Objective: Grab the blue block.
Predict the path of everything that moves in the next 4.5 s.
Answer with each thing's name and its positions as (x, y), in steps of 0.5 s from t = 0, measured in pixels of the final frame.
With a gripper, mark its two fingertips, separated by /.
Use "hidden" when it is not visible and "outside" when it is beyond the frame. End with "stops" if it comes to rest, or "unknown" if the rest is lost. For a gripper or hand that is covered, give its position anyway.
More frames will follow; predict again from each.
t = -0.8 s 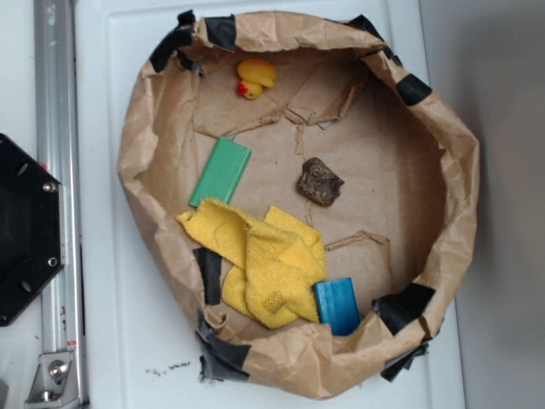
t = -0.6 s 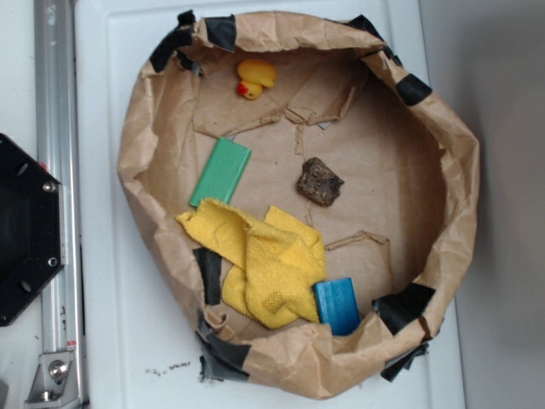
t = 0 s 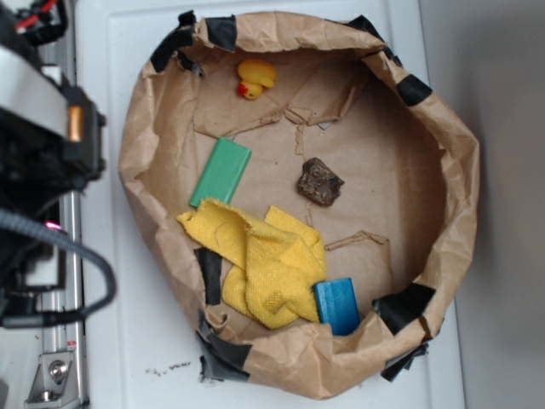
blue block: (337, 307) (337, 307) (337, 307) (337, 307) (337, 307) (338, 313) (340, 324) (345, 333) hidden (303, 160)
yellow cloth: (261, 262) (261, 262) (261, 262) (261, 262) (261, 262) (261, 269) hidden hidden (257, 254) (245, 226)
robot's right gripper: (51, 138)/(52, 263) (53, 133)/(52, 252) (203, 141)/(199, 256) (355, 176)/(306, 265) (378, 185)/(306, 245) (370, 261)/(298, 306) (375, 297)/(304, 336) (378, 299)/(315, 336) (362, 261)/(319, 303) (288, 115)/(274, 182)

